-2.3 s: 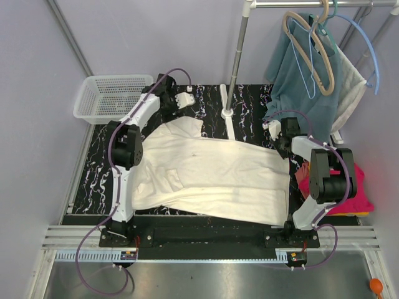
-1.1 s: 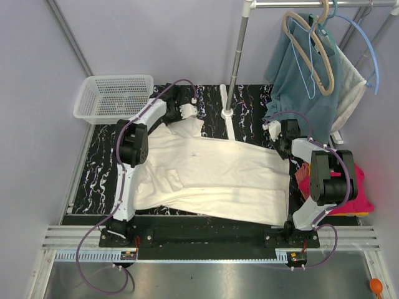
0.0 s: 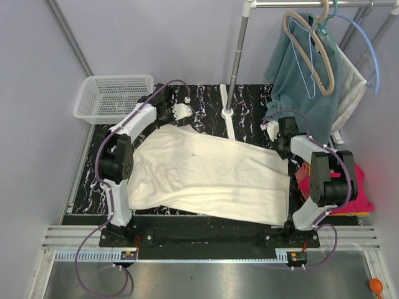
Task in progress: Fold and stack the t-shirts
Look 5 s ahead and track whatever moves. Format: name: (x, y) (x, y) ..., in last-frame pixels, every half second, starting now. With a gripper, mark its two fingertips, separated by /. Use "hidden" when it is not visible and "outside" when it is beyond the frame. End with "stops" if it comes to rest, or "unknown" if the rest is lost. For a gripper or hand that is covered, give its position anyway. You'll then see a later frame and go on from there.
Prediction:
cream t-shirt: (208, 176) (208, 170) (208, 167) (208, 168) (208, 173) (208, 178) (208, 181) stops
robot's left gripper: (161, 123)/(161, 123) (159, 116)/(159, 116) (158, 115)/(158, 115) (155, 117)/(155, 117) (152, 134)/(152, 134) (148, 151)/(148, 151) (147, 156)/(147, 156) (147, 164)/(147, 164) (149, 166)/(149, 167) (145, 168)/(145, 168) (143, 170)/(146, 178)
robot's right gripper: (285, 155)/(285, 155) (286, 140)/(286, 140) (285, 136)/(285, 136) (287, 137)/(287, 137) (287, 153)/(287, 153) (288, 166)/(288, 166) (287, 171)/(290, 168) (287, 176)/(292, 171) (286, 177)/(293, 171) (282, 175)/(289, 169) (282, 178)/(289, 172)

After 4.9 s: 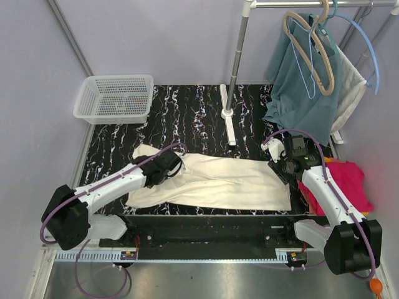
robot's left gripper: (143, 171)/(145, 177) (147, 160)/(153, 175) (160, 156)/(163, 168) (169, 149)/(172, 159) (171, 159)/(173, 167) (172, 165)/(172, 165) (172, 160)/(172, 160) (174, 160)/(176, 169) (178, 158)/(179, 165) (178, 162)/(178, 163) (178, 161)/(178, 161)

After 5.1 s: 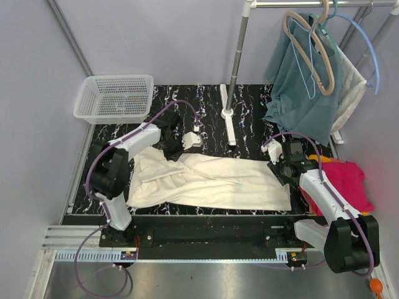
robot's left gripper: (177, 161)/(177, 161) (174, 168)/(174, 168) (174, 188)/(174, 188) (168, 185)/(168, 193) (152, 181)/(153, 192) (154, 176)/(154, 184) (156, 174)/(156, 182) (157, 176)/(156, 183) (158, 177)/(158, 182) stops

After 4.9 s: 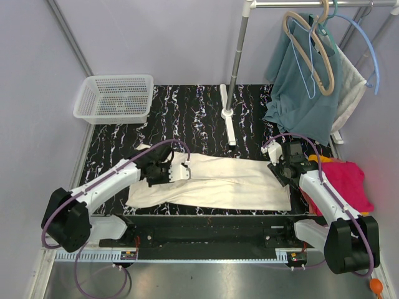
robot's left gripper: (159, 180)/(159, 180) (159, 177)/(159, 187) (161, 179)/(161, 188) (161, 183)/(161, 184) (159, 182)/(159, 182) (159, 188)/(159, 188) (161, 192)/(161, 192) (163, 190)/(163, 199) (157, 165)/(160, 182) (147, 158)/(151, 174) (148, 149)/(151, 165)
robot's right gripper: (281, 180)/(287, 175) (281, 180)/(287, 175) (281, 180)/(287, 175) (281, 180)/(287, 175) (281, 180)/(287, 175) (281, 180)/(287, 175) (281, 180)/(287, 175) (281, 180)/(287, 175) (280, 174)/(287, 168) (278, 174)/(286, 168) (276, 174)/(282, 168)

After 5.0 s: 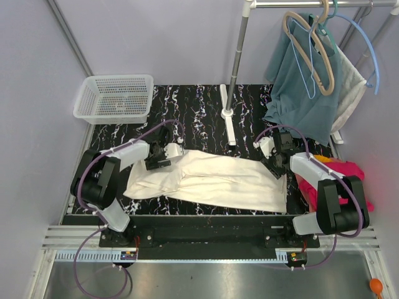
cream t-shirt: (205, 178) (208, 172) (216, 166) (216, 164) (216, 161) (207, 158) (197, 153) (194, 148) (193, 145) stops
robot's left gripper: (148, 150)/(151, 165) (154, 137)/(158, 152) (168, 121)/(171, 136) (172, 114)/(174, 129) (177, 101)/(179, 116) (174, 90)/(176, 104) (179, 86)/(180, 101) (186, 79)/(187, 94) (187, 76)/(188, 90) (176, 60)/(181, 75) (146, 74)/(161, 91)
robot's right gripper: (276, 174)/(282, 168) (273, 177)/(278, 170) (272, 186)/(275, 178) (269, 184)/(272, 175) (255, 191)/(256, 182) (236, 192)/(236, 183) (218, 194)/(218, 184) (204, 193)/(204, 184) (199, 189)/(199, 180) (199, 185)/(200, 173) (208, 182)/(211, 161)

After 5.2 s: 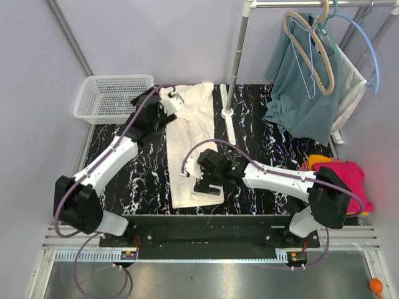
robot's left gripper: (142, 98)/(156, 116) (142, 135)/(155, 153) (156, 162)/(164, 183) (166, 176)/(169, 197) (172, 187)/(171, 208) (176, 192)/(175, 212) (180, 193)/(180, 201) (178, 197)/(178, 197) (182, 196)/(182, 196) (185, 190)/(185, 191) (184, 191)/(184, 192)
robot's right gripper: (210, 187)/(213, 166) (206, 204)/(208, 183) (220, 211)/(220, 191) (229, 207)/(231, 186) (237, 193)/(243, 174) (240, 193)/(246, 174) (240, 193)/(246, 174) (239, 196)/(244, 176) (238, 204)/(240, 184) (233, 208)/(233, 188) (226, 207)/(225, 189)

